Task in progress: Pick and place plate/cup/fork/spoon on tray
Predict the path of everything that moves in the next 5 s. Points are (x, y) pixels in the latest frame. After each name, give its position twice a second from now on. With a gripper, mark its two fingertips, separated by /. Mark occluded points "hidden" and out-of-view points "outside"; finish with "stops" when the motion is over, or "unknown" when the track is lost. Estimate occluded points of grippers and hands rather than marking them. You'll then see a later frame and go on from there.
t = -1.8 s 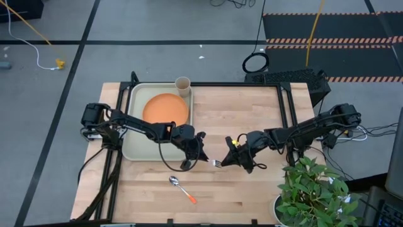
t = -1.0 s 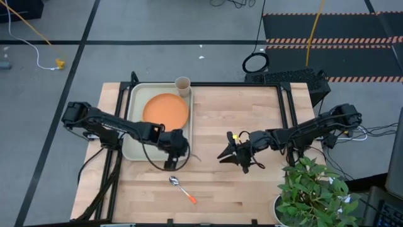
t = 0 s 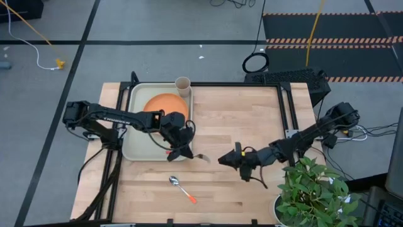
fork with orange handle: (188, 155) (187, 161) (184, 161) (184, 161) (182, 162) (181, 160) stops
robot's left gripper: (193, 158)/(193, 158) (191, 165)/(191, 165) (188, 164)/(187, 164) (188, 165)/(188, 165) (187, 166)/(187, 166) (193, 161)/(191, 165) (192, 156)/(189, 162) (186, 156)/(183, 163) (187, 157)/(185, 164) (185, 159)/(183, 165) (185, 163)/(185, 163)
robot's right gripper: (219, 161)/(218, 159) (207, 168)/(206, 167) (208, 170)/(207, 170) (201, 172)/(200, 172) (200, 169)/(200, 169) stops

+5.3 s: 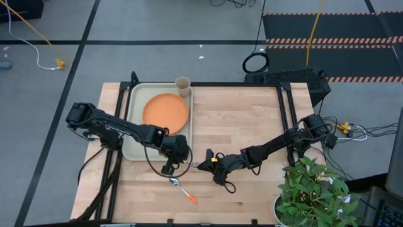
fork with orange handle: (179, 160) (166, 149) (160, 142) (160, 141) (161, 141) stops
robot's left gripper: (184, 162)/(183, 162) (173, 154)/(173, 154) (166, 147)/(166, 148) (167, 143)/(167, 143) (167, 142)/(166, 143) (167, 141)/(166, 141) (169, 138)/(169, 144) (181, 150)/(180, 155) (179, 181)/(177, 185) (181, 187)/(178, 194) (181, 187)/(179, 190)

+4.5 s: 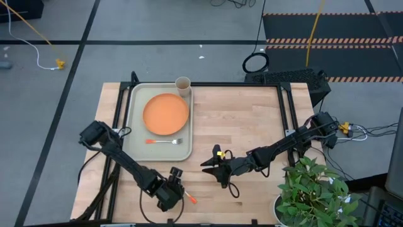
spoon with orange handle: (183, 189) (182, 189) (182, 186) (185, 175) (188, 165) (191, 162) (193, 159) (194, 157) (195, 156) (196, 151) (196, 137)
robot's left gripper: (181, 187)/(178, 194) (181, 187)/(179, 190) (181, 184)/(181, 184) (185, 171)/(185, 171) (188, 163)/(188, 163) (190, 158)/(190, 159) (191, 156)/(191, 157) (193, 157)/(193, 157) (193, 157)/(193, 157) (193, 148)/(193, 155) (177, 132)/(180, 138)
robot's right gripper: (201, 170)/(200, 165) (203, 174)/(202, 169) (203, 170)/(202, 166) (200, 168)/(200, 162) (203, 168)/(203, 160) (204, 166)/(206, 156) (203, 163)/(205, 154) (204, 162)/(205, 156) (204, 159)/(205, 157) (206, 157)/(206, 155) (208, 136)/(209, 134)

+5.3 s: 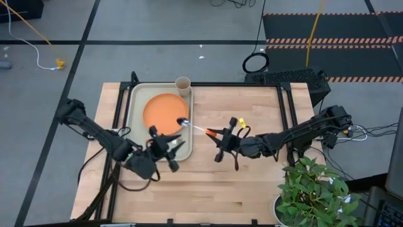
spoon with orange handle: (196, 127) (202, 131) (208, 135) (213, 139) (207, 140) (197, 139) (195, 140) (195, 139) (196, 138) (200, 133) (214, 126)
robot's left gripper: (181, 135)/(185, 140) (205, 139)/(209, 148) (215, 135)/(219, 146) (219, 139)/(220, 142) (219, 140)/(219, 140) (201, 137)/(201, 137) (201, 139)/(201, 140) (201, 139)/(201, 139) (200, 137)/(201, 142) (194, 129)/(196, 137) (197, 128)/(201, 137)
robot's right gripper: (207, 131)/(208, 129) (209, 136)/(211, 134) (221, 142)/(222, 140) (223, 142)/(224, 140) (222, 144)/(226, 139) (206, 149)/(210, 138) (196, 141)/(198, 133) (193, 139)/(193, 135) (194, 136)/(194, 135) (200, 130)/(200, 130) (217, 121)/(217, 121)

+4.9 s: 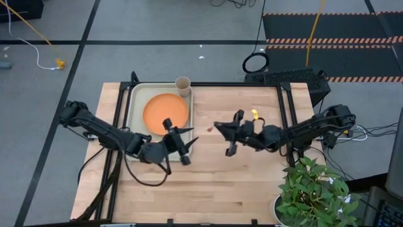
spoon with orange handle: (213, 127) (218, 123) (219, 120) (221, 117) (223, 114) (222, 115) (222, 115) (222, 115) (218, 116) (215, 117) (195, 128)
robot's left gripper: (194, 128)/(198, 136) (210, 125)/(216, 132) (214, 119)/(219, 126) (213, 114)/(219, 121) (217, 115)/(223, 121) (218, 116)/(221, 119) (218, 114)/(222, 120) (218, 115)/(221, 119) (218, 115)/(220, 118) (212, 118)/(213, 121) (182, 128)/(183, 131)
robot's right gripper: (214, 122)/(214, 122) (220, 118)/(220, 118) (222, 114)/(222, 114) (224, 111)/(224, 111) (225, 109)/(225, 109) (224, 110)/(224, 110) (224, 111)/(224, 111) (224, 111)/(224, 111) (224, 111)/(224, 111) (219, 117)/(223, 113) (215, 127)/(219, 120)

